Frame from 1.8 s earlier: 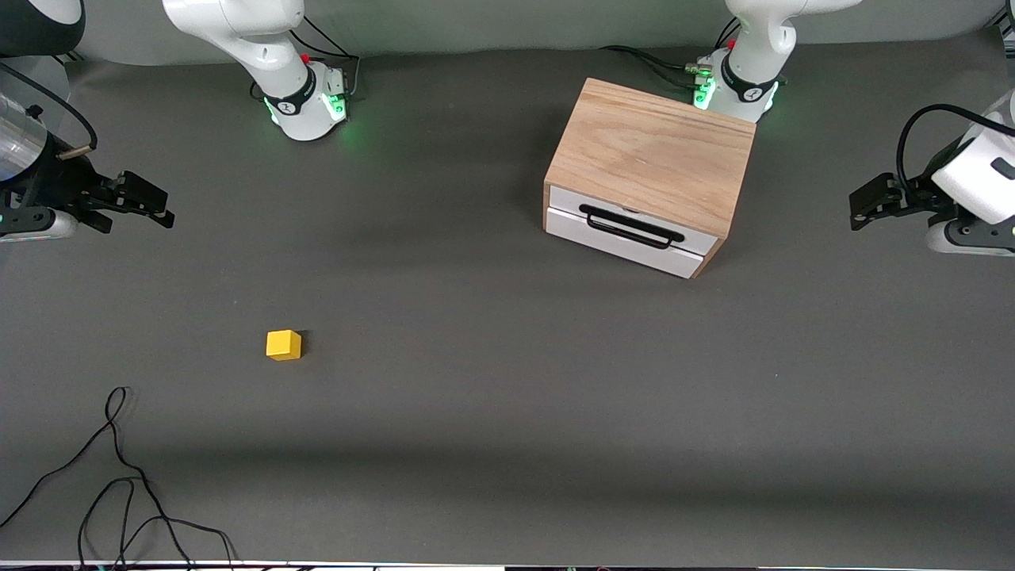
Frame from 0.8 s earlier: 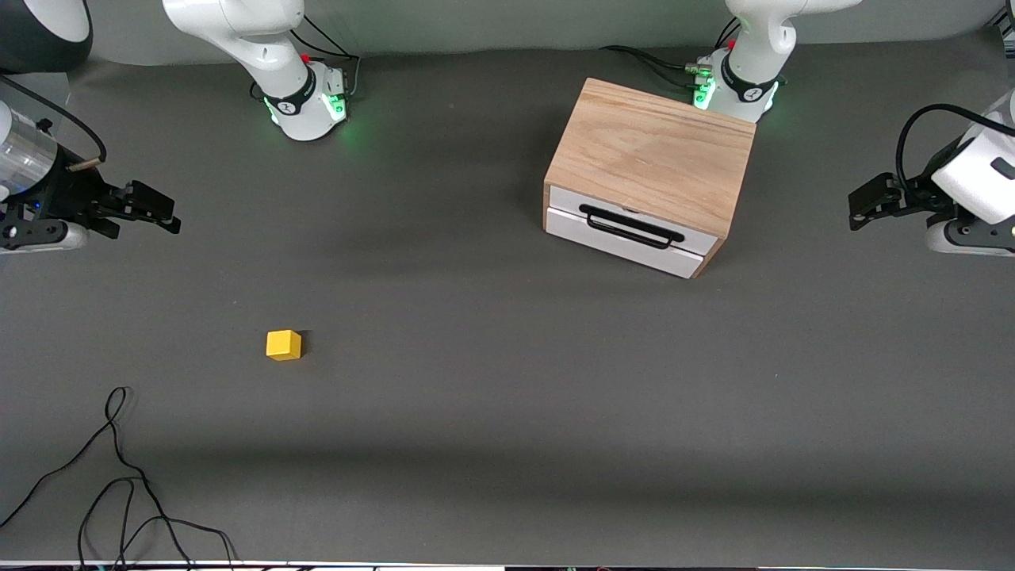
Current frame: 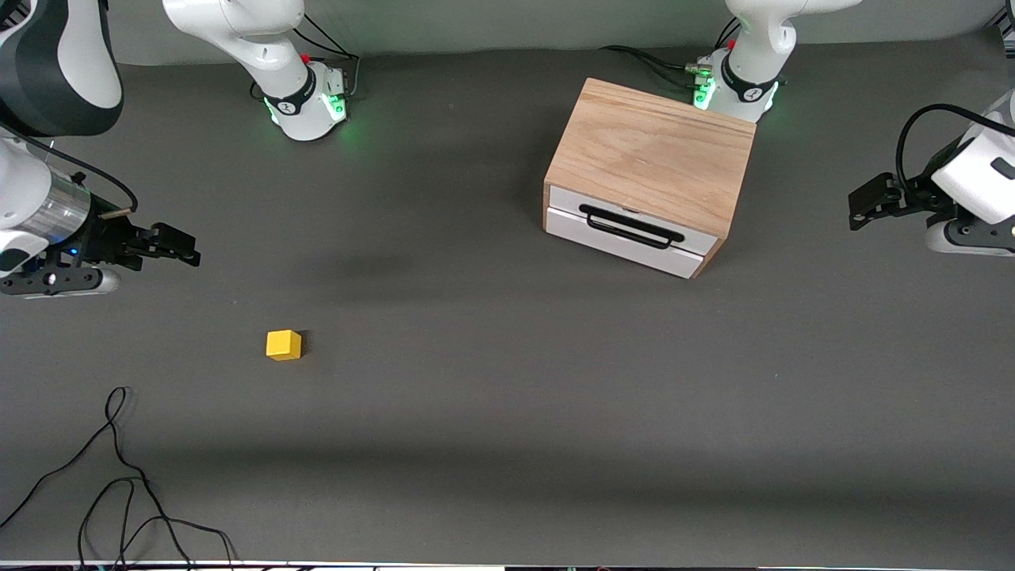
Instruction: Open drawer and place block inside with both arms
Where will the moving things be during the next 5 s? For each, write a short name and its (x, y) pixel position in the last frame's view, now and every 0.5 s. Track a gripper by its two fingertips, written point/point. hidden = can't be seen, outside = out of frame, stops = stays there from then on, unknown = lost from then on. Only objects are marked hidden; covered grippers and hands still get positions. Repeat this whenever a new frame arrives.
robot's left gripper: (855, 224)/(928, 227) (855, 224)/(928, 227) (839, 225)/(909, 225) (758, 240)/(819, 229) (662, 265)/(712, 240) (613, 282)/(648, 246) (613, 278)/(641, 241) (614, 269)/(641, 232) (618, 271)/(643, 235) (616, 277)/(640, 241) (610, 287)/(636, 251)
robot's right gripper: (143, 264)/(196, 261) (163, 275)/(215, 270) (172, 281)/(223, 276) (174, 285)/(226, 280) (177, 288)/(229, 282) (192, 303)/(242, 298) (227, 326)/(271, 322) (256, 345)/(297, 342) (262, 347)/(302, 344) stops

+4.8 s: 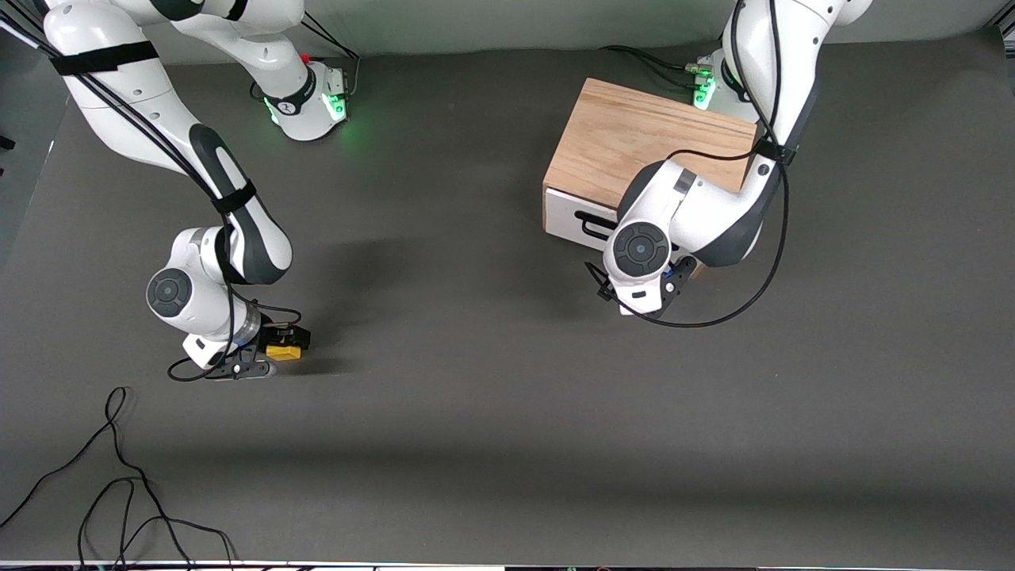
yellow block: (284, 344) (284, 344) (284, 344) (284, 344) (285, 343) (294, 337) (343, 312) (450, 267) (536, 238) hidden hidden
robot's left gripper: (611, 284)/(636, 248) (606, 294)/(632, 258) (600, 301)/(628, 265) (589, 334)/(621, 298) (594, 337)/(627, 301) (620, 309)/(657, 273) (723, 252)/(778, 216) (820, 221)/(895, 205) (848, 255)/(918, 254) (822, 233)/(890, 234) (824, 215)/(893, 215)
robot's right gripper: (265, 348)/(304, 345) (265, 348)/(304, 345) (273, 348)/(299, 347) (275, 349)/(298, 347) (275, 349)/(298, 348) (277, 341)/(302, 338) (311, 322)/(339, 323) (441, 263)/(471, 270) (548, 231)/(576, 239) (569, 211)/(596, 218) (567, 215)/(593, 223)

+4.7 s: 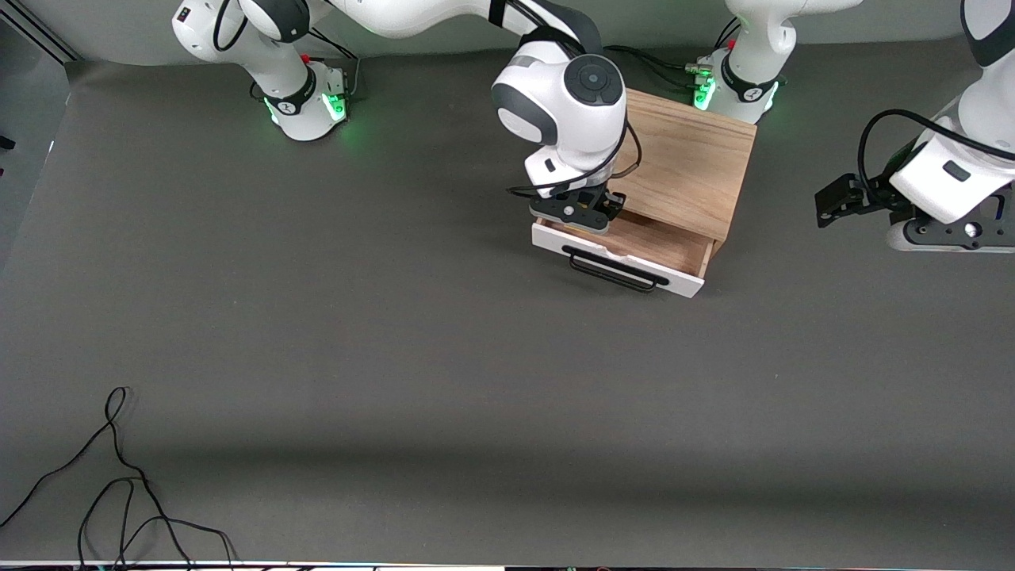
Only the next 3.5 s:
robot's right gripper: (567, 214)/(593, 222) (568, 218)/(593, 225) (571, 228)/(596, 235) (573, 229)/(599, 236) (568, 225)/(608, 237) (565, 215)/(611, 228) (475, 227)/(530, 241) (280, 272)/(339, 280)

